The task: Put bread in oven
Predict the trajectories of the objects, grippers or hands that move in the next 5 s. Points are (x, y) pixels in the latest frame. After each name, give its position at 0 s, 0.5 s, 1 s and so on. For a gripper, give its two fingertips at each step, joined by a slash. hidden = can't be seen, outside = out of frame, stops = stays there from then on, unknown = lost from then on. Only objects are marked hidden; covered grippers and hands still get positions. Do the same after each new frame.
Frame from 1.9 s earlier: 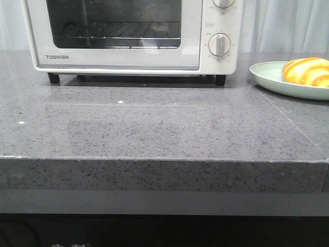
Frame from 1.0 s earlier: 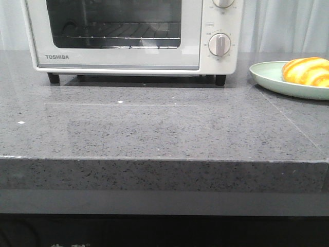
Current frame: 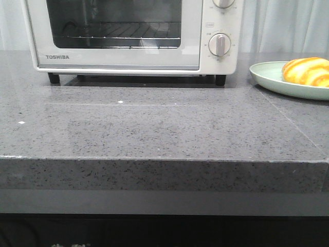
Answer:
oven door with glass window: (115, 30) (115, 30) (115, 30) (115, 30) (115, 30) (115, 30) (115, 30) (115, 30) (114, 30) (107, 31) (103, 87)

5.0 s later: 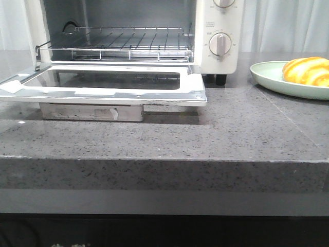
yellow croissant bread: (309, 72) (309, 72) (309, 72) (309, 72) (316, 37) (315, 3) (242, 4) (152, 16) (138, 18) (135, 30) (135, 30)
robot's right gripper: outside (325, 42)/outside (299, 71)/outside (301, 85)/(327, 84) (313, 63)/outside outside (234, 7)/(263, 12) (145, 26)/(174, 25) (124, 25)/(150, 24) (113, 25)/(150, 24) (149, 3)/outside

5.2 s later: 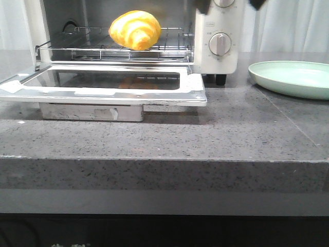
robot's right gripper: (200, 7)/(242, 4) outside outside stops

